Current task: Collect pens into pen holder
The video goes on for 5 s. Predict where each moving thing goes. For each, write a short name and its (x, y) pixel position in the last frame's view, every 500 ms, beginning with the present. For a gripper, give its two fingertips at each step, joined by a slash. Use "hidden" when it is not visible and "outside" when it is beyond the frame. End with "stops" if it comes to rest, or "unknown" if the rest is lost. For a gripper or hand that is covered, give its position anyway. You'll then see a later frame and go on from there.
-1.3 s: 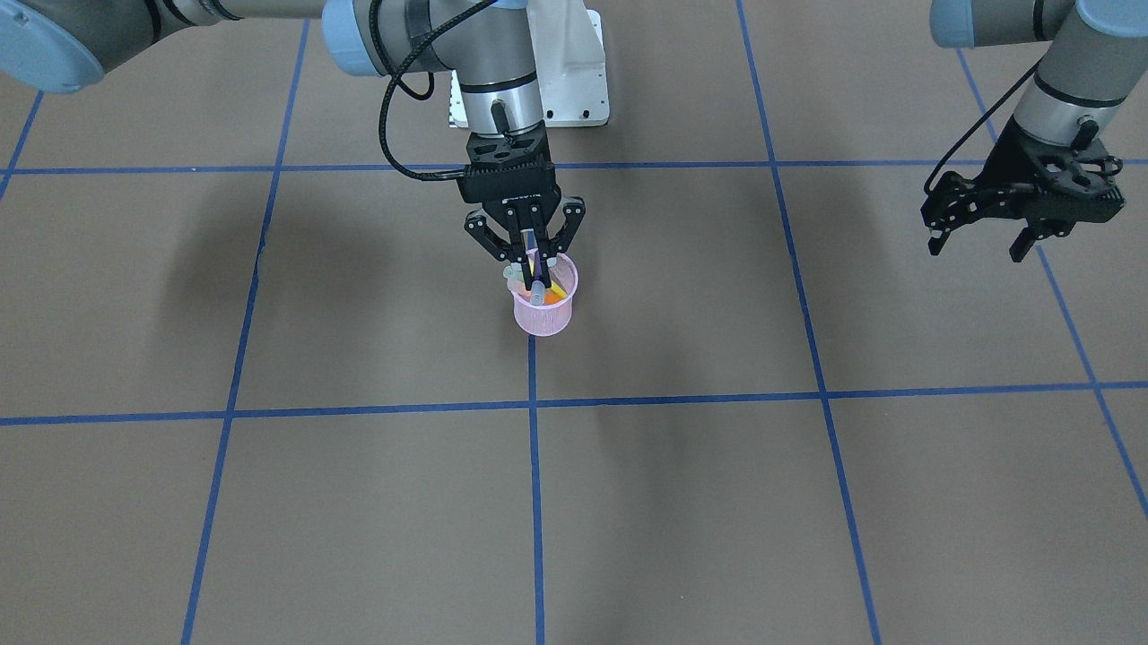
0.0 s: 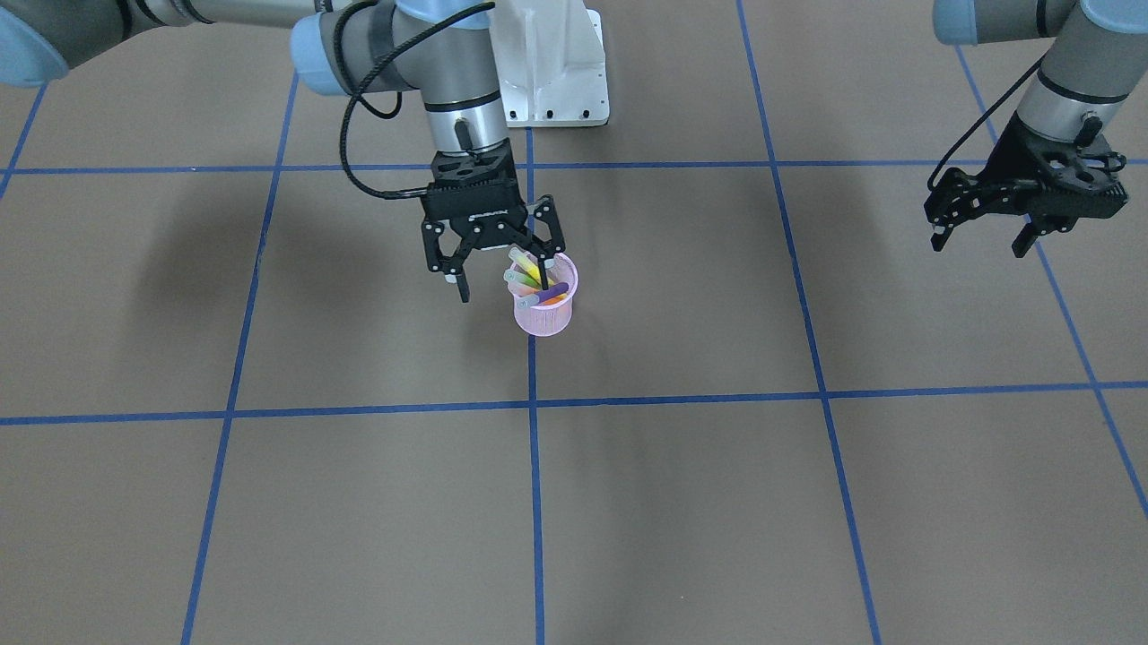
robot's left gripper: (1012, 255)/(937, 248) (1066, 246)/(989, 236) (1115, 229)/(1041, 217) outside/(1106, 191) outside/(1142, 185) outside/(1143, 206) outside outside outside outside outside
robot's right gripper: (544, 289)/(472, 300) (366, 321)/(290, 329) (102, 323)/(14, 332) outside outside outside outside stops

